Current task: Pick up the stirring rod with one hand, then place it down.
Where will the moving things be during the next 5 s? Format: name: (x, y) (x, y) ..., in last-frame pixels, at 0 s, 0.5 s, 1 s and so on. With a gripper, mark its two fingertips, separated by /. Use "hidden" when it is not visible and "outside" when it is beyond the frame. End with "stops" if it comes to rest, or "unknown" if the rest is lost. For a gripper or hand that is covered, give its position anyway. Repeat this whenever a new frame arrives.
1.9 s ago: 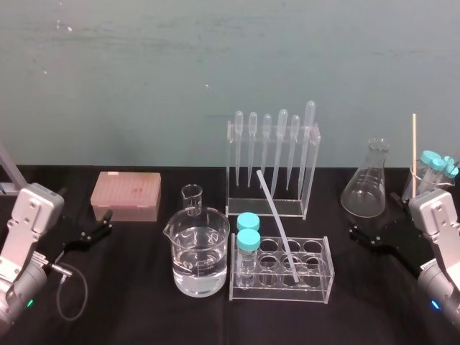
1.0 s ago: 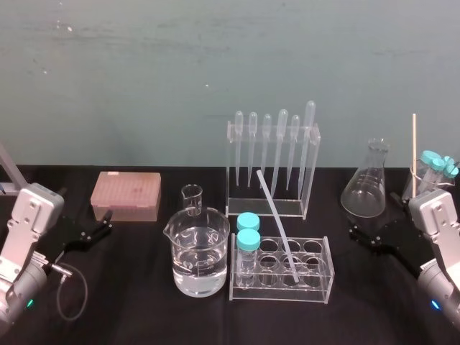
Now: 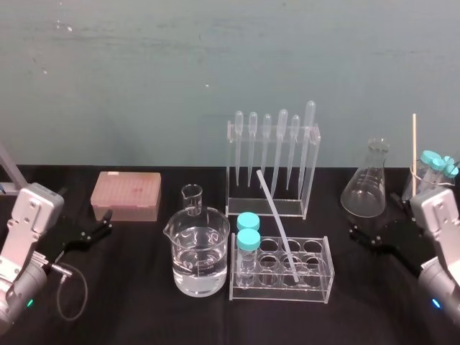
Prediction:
translucent white stirring rod: (278, 226) (278, 226) (278, 226) (278, 226) (278, 226) (279, 226) (281, 223) (287, 210) (292, 181) (310, 114) (310, 116)
robot's right gripper: (349, 216)/(388, 196) (308, 191)/(342, 177) (258, 196)/(287, 179) (241, 199)/(269, 181) (242, 197)/(267, 181) (249, 193)/(261, 185) (256, 190)/(259, 189) (265, 174)/(268, 172) (277, 145)/(280, 143) (301, 68)/(304, 66) (300, 72)/(303, 70)

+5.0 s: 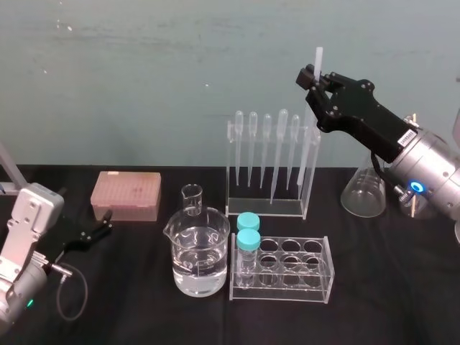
translucent white stirring rod: (310, 116) (309, 119) (309, 120) (308, 121) (306, 122) (304, 123) (303, 123) (301, 128) (299, 135) (297, 164) (296, 191)
robot's right gripper: (300, 72)/(303, 70) (298, 75)/(301, 73) (297, 76)/(300, 74) (296, 77)/(299, 75) (294, 79)/(297, 77) (292, 80)/(295, 78) (290, 80)/(293, 78) (288, 85)/(291, 83) (286, 89)/(289, 87) (274, 140)/(277, 138) (282, 154)/(285, 152)

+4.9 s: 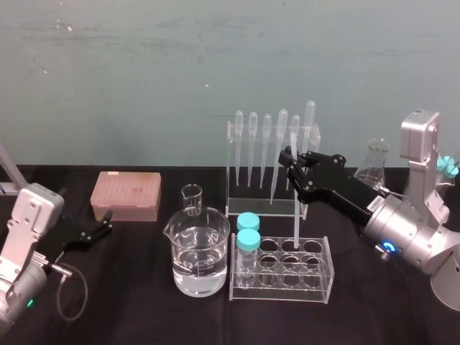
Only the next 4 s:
translucent white stirring rod: (296, 190) (293, 192) (290, 203) (288, 213) (285, 222) (282, 224) stops
robot's right gripper: (281, 153)/(283, 150) (278, 155)/(281, 153) (276, 167)/(279, 165) (272, 181)/(274, 179) (270, 188)/(273, 186) (264, 189)/(276, 180) (256, 194)/(283, 175) (315, 182)/(352, 172) (372, 215)/(413, 212)

